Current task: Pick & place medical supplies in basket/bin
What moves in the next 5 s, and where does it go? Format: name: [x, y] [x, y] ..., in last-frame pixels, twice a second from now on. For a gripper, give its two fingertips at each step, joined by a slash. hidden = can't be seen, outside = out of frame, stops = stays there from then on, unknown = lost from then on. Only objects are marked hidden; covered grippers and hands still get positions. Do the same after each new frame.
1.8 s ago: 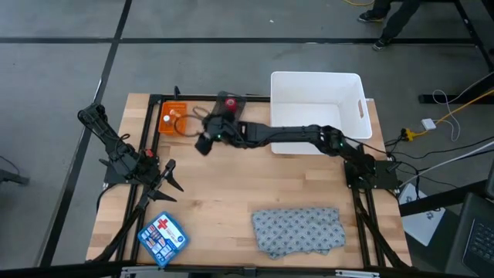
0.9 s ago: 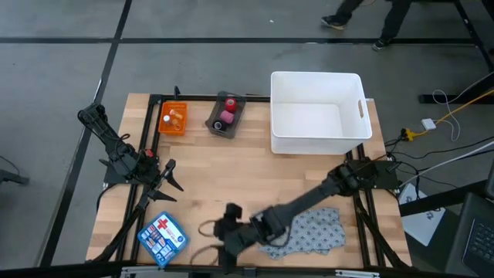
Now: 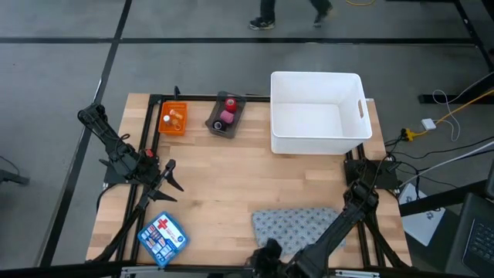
grey patterned cloth: [298, 231] [298, 231] [298, 231] [298, 231] [299, 230] [299, 230] [299, 230] [299, 231] [300, 229] [302, 225] [301, 221]
robot's right gripper: [240, 276]/[247, 259] [254, 274]/[262, 259] [268, 266]/[276, 252] [272, 267]/[281, 253] [265, 274]/[274, 260] [270, 272]/[279, 259] [279, 263]/[287, 252] [274, 255]/[281, 244] [277, 251]/[284, 241] [274, 241]/[281, 230] [276, 239]/[284, 231]

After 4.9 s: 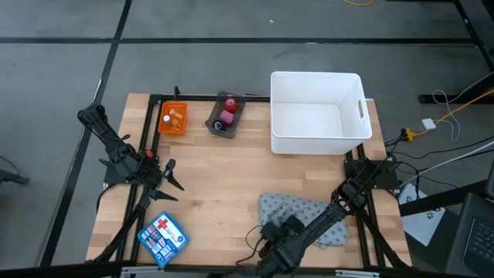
grey patterned cloth: [301, 222] [301, 220] [289, 208] [268, 190] [258, 166] [263, 135] [275, 93] [298, 75] [311, 78] [310, 89] [306, 102]
robot's right gripper: [275, 238]/[284, 229] [280, 234]/[281, 233] [266, 209]/[266, 209] [255, 183]/[255, 183] [257, 163]/[257, 163] [265, 131]/[265, 131] [283, 83]/[283, 83] [308, 56]/[308, 56] [319, 58]/[319, 58] [314, 79]/[314, 79] [312, 110]/[312, 110]

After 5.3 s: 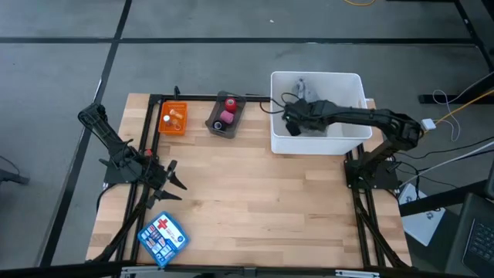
robot's left gripper: [186, 190]/[182, 199] [186, 190]/[182, 198] [186, 190]/[182, 198] [186, 190]/[182, 198] [187, 189]/[183, 197] [183, 187]/[178, 196] [172, 196]/[165, 204] [172, 190]/[166, 198] [186, 185]/[180, 193] [194, 166]/[191, 175] [197, 162]/[196, 171]
robot's right gripper: [307, 117]/[307, 117] [301, 122]/[302, 121] [297, 124]/[308, 118] [289, 111]/[301, 105] [264, 108]/[274, 99] [265, 165]/[266, 147] [286, 183]/[281, 164] [312, 183]/[307, 166] [319, 174]/[316, 158] [314, 171]/[313, 157] [312, 173]/[312, 159]

